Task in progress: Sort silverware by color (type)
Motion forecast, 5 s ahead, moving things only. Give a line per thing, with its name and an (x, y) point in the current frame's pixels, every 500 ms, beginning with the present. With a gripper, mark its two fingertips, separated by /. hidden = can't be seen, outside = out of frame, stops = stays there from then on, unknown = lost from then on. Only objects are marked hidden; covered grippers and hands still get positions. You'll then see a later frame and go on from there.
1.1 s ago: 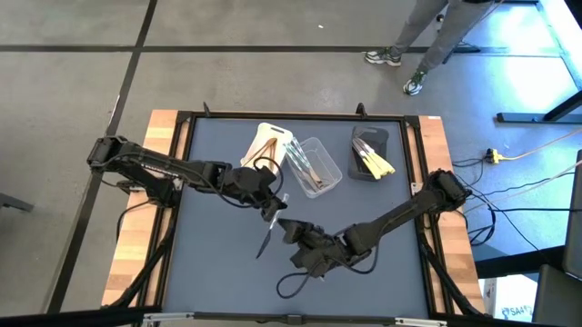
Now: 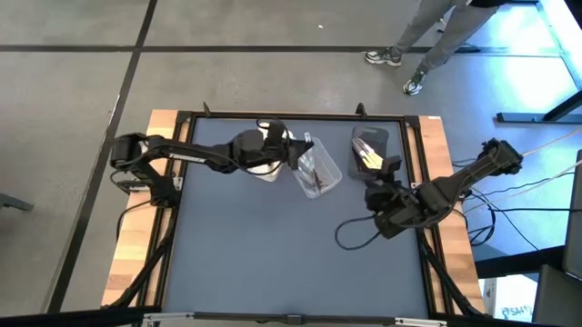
robot's left gripper: (312, 143)/(312, 144) (313, 135)/(314, 136) (312, 141)/(313, 142) (310, 143)/(311, 144) (308, 142)/(312, 145) (308, 148)/(311, 150) (306, 137)/(308, 140) (268, 123)/(269, 125) (225, 139)/(225, 139) (220, 156)/(220, 156) (225, 160)/(225, 160)
robot's right gripper: (363, 180)/(365, 169) (369, 184)/(372, 173) (358, 195)/(361, 184) (352, 198)/(354, 188) (350, 196)/(352, 186) (348, 193)/(350, 183) (348, 193)/(350, 182) (360, 179)/(361, 174) (387, 165)/(387, 164) (385, 172)/(385, 171) (384, 173)/(384, 173)

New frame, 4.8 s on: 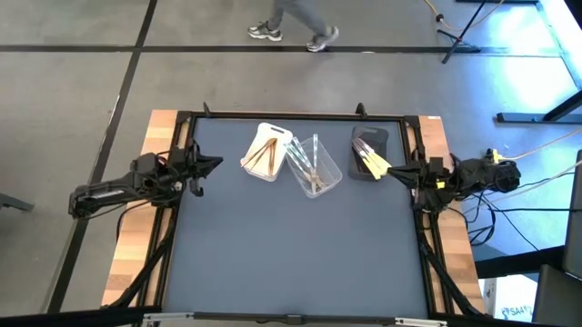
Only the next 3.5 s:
robot's left gripper: (223, 159)/(223, 159) (226, 163)/(226, 164) (231, 173)/(231, 173) stops
robot's right gripper: (388, 172)/(388, 171) (378, 178)/(378, 177) (373, 180)/(373, 180) (369, 172)/(369, 171) stops

